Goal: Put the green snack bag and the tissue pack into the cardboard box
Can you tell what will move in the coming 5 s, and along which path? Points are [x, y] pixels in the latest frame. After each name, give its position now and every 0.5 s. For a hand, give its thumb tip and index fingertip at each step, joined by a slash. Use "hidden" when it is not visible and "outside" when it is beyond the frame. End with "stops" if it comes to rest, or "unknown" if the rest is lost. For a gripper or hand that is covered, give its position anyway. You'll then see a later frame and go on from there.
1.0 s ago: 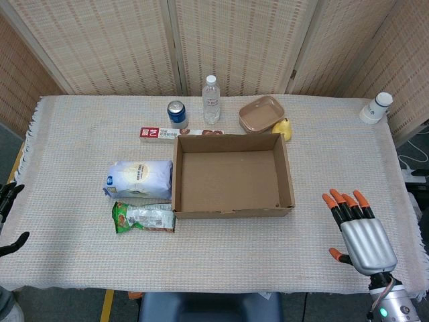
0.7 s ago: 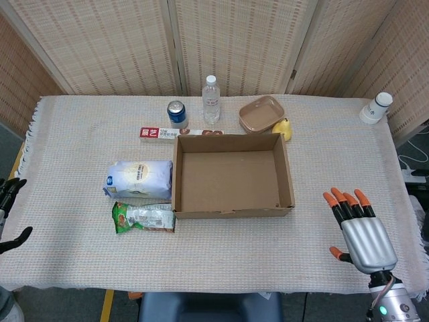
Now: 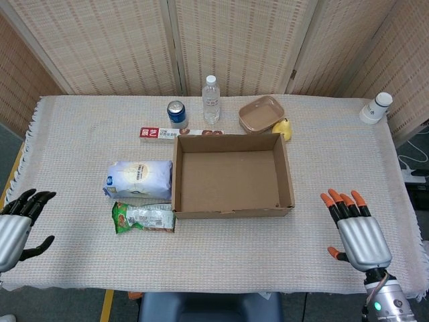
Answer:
green snack bag: [143, 217] [143, 217] [143, 217] [143, 217] [143, 217] [144, 217] [141, 217] [133, 217] [156, 190] [199, 175] [220, 187]
left robot hand: [53, 237]/[55, 194] [105, 251]/[115, 215] [136, 244]/[146, 213] [142, 235]/[153, 202] [139, 234]/[151, 201] [139, 231]/[148, 205] [137, 228]/[142, 210] [127, 228]/[133, 208] [146, 201]/[156, 178] [193, 184]/[201, 164] [213, 188]/[225, 158]
right robot hand: [330, 249]/[322, 195] [330, 249]/[323, 195] [331, 247]/[326, 192] [334, 245]/[329, 190] [335, 244]/[330, 189] [336, 244]/[332, 188] [336, 243]/[332, 188] [336, 244]/[331, 188] [336, 243]/[333, 187] [339, 241]/[336, 185] [341, 240]/[339, 185]

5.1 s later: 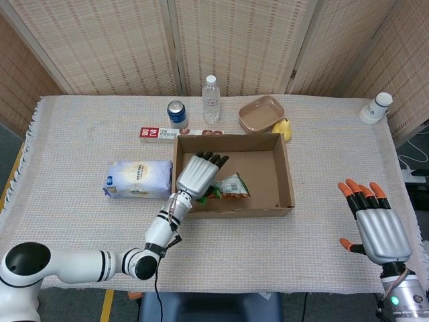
green snack bag: [222, 188] [214, 202] stops
pale blue tissue pack: [138, 179] [138, 179] [138, 179] [138, 179] [138, 179] [139, 177] [130, 148] [184, 150] [227, 166] [227, 169] [220, 167]
left robot hand: [214, 188]/[227, 158] [180, 173]/[195, 131] [138, 188]/[154, 148] [130, 198]/[145, 160] [126, 197]/[138, 160] [126, 191]/[133, 162] [113, 164]/[123, 130] [162, 164]/[177, 129] [205, 179]/[220, 144] [194, 173]/[212, 134] [111, 173]/[121, 131]
right robot hand: [341, 240]/[340, 184] [339, 242]/[337, 187] [336, 245]/[331, 190] [336, 244]/[332, 189] [338, 243]/[334, 188] [338, 242]/[335, 188] [337, 243]/[334, 188] [340, 242]/[338, 187] [347, 241]/[346, 185] [348, 243]/[347, 186] [343, 245]/[341, 190]

